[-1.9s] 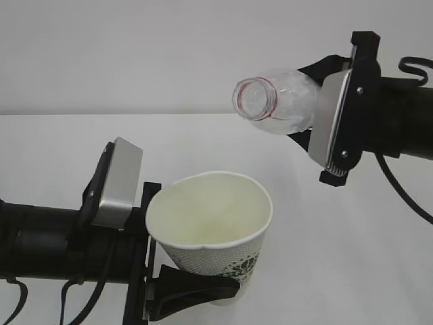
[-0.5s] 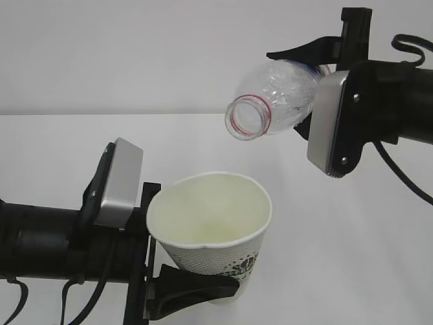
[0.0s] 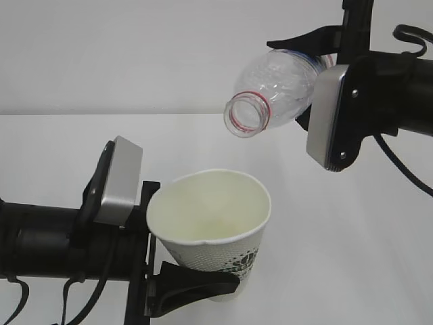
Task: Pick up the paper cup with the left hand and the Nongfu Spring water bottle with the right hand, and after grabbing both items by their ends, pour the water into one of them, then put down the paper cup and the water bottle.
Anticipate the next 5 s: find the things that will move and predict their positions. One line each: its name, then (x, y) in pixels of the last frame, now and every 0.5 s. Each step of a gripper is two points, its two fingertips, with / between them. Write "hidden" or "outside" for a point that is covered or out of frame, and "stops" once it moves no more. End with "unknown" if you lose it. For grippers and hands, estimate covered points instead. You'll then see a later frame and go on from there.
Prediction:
white paper cup: (210, 230) (210, 226) (216, 227) (221, 228) stops
robot's left gripper: (226, 231)/(233, 277) (225, 228)/(233, 273) (235, 231)/(243, 278) stops
robot's right gripper: (273, 90)/(278, 48) (271, 82)/(276, 40) stops

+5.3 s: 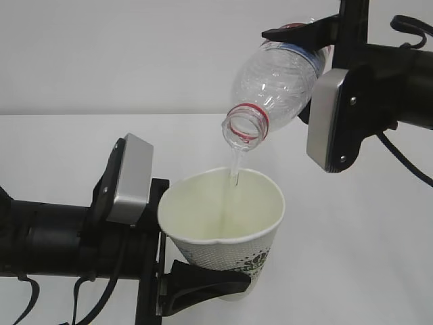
white paper cup: (223, 227) (223, 228) (223, 228) (223, 228) (223, 230) (223, 231) (223, 232) (223, 233) (223, 234) (223, 235) (223, 238)

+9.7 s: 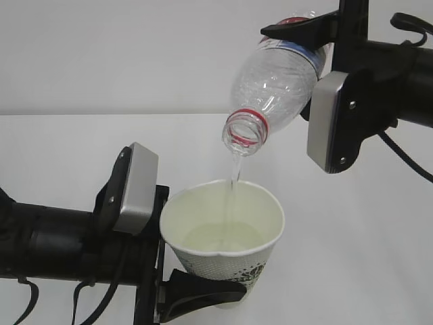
clear water bottle with red label: (279, 79) (279, 80) (279, 80) (279, 80) (279, 80) (278, 81) (278, 81) (278, 80) (281, 72) (283, 61) (290, 44)
robot's right gripper: (272, 77)/(273, 35) (272, 76)/(273, 35) (272, 76)/(273, 35) (272, 76)/(273, 35) (272, 76)/(273, 35) (272, 75)/(273, 35) (272, 75)/(273, 35) (272, 74)/(273, 35) (273, 70)/(276, 29) (270, 69)/(278, 26) (267, 68)/(281, 27)

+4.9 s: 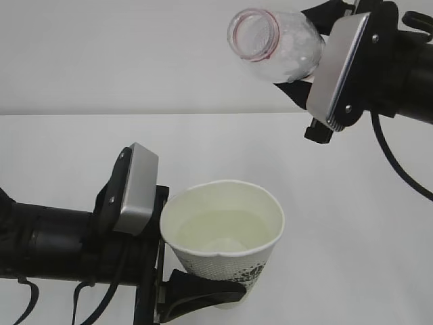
clear water bottle with red label: (290, 46) (290, 36) (290, 34) (291, 32) (292, 31) (296, 33) (305, 36) (313, 47) (319, 68) (346, 80) (373, 92)
robot's right gripper: (267, 69)/(281, 26) (266, 68)/(282, 27) (264, 66)/(284, 29) (264, 64)/(285, 31) (263, 63)/(285, 33) (268, 69)/(290, 41) (282, 61)/(308, 40) (286, 76)/(311, 60) (291, 100)/(316, 91) (316, 111)/(343, 103) (343, 116)/(372, 110)

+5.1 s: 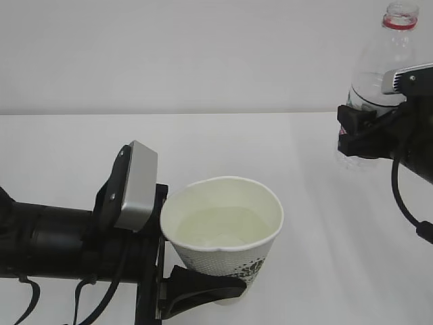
clear water bottle with red label: (378, 93) (380, 109) (382, 125) (365, 128) (358, 129) (358, 127) (359, 131) stops
robot's right gripper: (348, 115)/(377, 109) (371, 113)/(401, 108) (356, 143)/(383, 139) (342, 145)/(367, 141) (336, 145)/(360, 140) (335, 142)/(361, 138) (332, 144)/(367, 139) (333, 139)/(369, 134) (339, 113)/(377, 108) (346, 93)/(386, 88) (362, 83)/(405, 75)

